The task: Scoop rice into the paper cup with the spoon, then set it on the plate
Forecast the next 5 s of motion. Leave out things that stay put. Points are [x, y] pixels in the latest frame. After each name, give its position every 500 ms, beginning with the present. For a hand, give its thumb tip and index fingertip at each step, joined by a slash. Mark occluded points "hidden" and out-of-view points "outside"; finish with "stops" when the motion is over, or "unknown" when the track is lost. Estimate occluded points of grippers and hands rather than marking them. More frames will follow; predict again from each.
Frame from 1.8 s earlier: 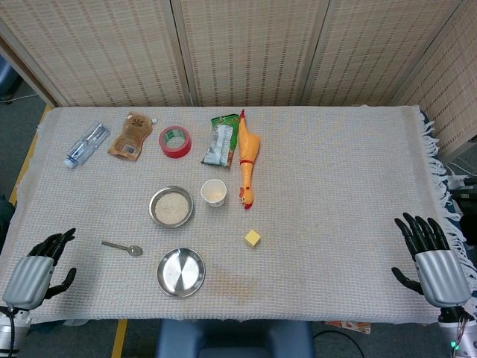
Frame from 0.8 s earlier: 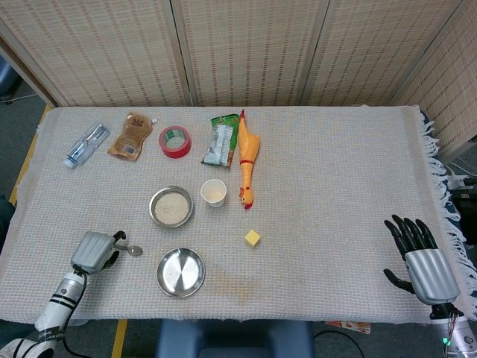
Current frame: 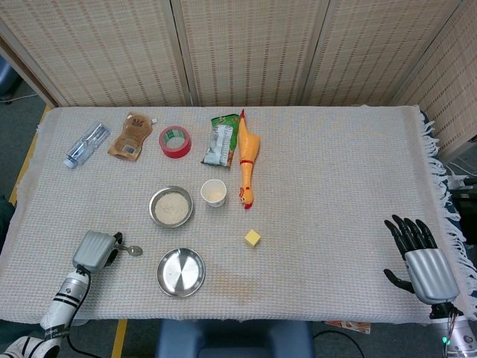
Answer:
metal spoon: [124, 248] [123, 248] [121, 247] [117, 245] [123, 223] [133, 202] [142, 197] [145, 196] [149, 199] [156, 201] [155, 202]
left hand: [117, 250]/[120, 242] [116, 248]/[118, 243] [114, 248]/[116, 242] [109, 246]/[110, 240] [118, 223]/[118, 214] [132, 202]/[132, 189] [150, 197]/[149, 186] [152, 196]/[152, 185] [156, 199]/[156, 189] [162, 202]/[163, 193] [161, 204]/[162, 194]
right hand: [385, 270]/[385, 221] [385, 271]/[385, 221] [383, 271]/[383, 222] [382, 271]/[380, 222] [381, 274]/[379, 224] [381, 276]/[379, 226] [381, 279]/[380, 229] stops

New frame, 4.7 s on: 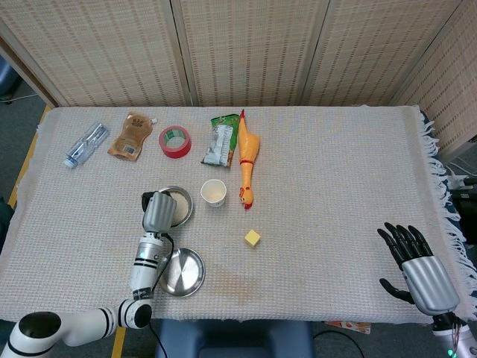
metal spoon: [159, 202] [153, 202] [151, 200] [151, 200] [160, 197] [177, 187] [186, 186] [191, 182] [195, 181] [197, 181] [193, 180]
left hand: [165, 204]/[166, 194] [157, 204]/[159, 194] [146, 202]/[148, 192] [140, 203]/[142, 193] [147, 200]/[150, 192] [164, 191]/[167, 181] [175, 190]/[178, 180] [184, 186]/[187, 176] [193, 181]/[197, 169] [199, 180]/[201, 170] [193, 179]/[196, 168]
right hand: [380, 280]/[378, 230] [381, 280]/[378, 230] [380, 280]/[378, 230] [380, 279]/[377, 229] [380, 278]/[378, 228] [382, 276]/[380, 226] [385, 274]/[384, 223] stops

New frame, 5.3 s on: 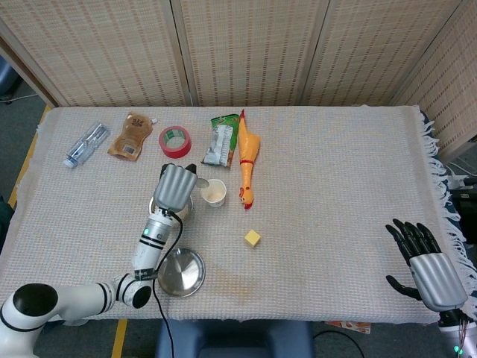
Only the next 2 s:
metal spoon: [191, 179] [180, 239] [194, 264] [183, 269] [183, 269]
left hand: [190, 179]/[192, 167] [167, 238]/[171, 229] [183, 263]/[186, 251] [173, 263]/[177, 254] [165, 259]/[180, 225]
right hand: [387, 277]/[386, 225] [380, 280]/[378, 229] [379, 283]/[376, 232] [379, 284]/[375, 233] [382, 283]/[380, 233]

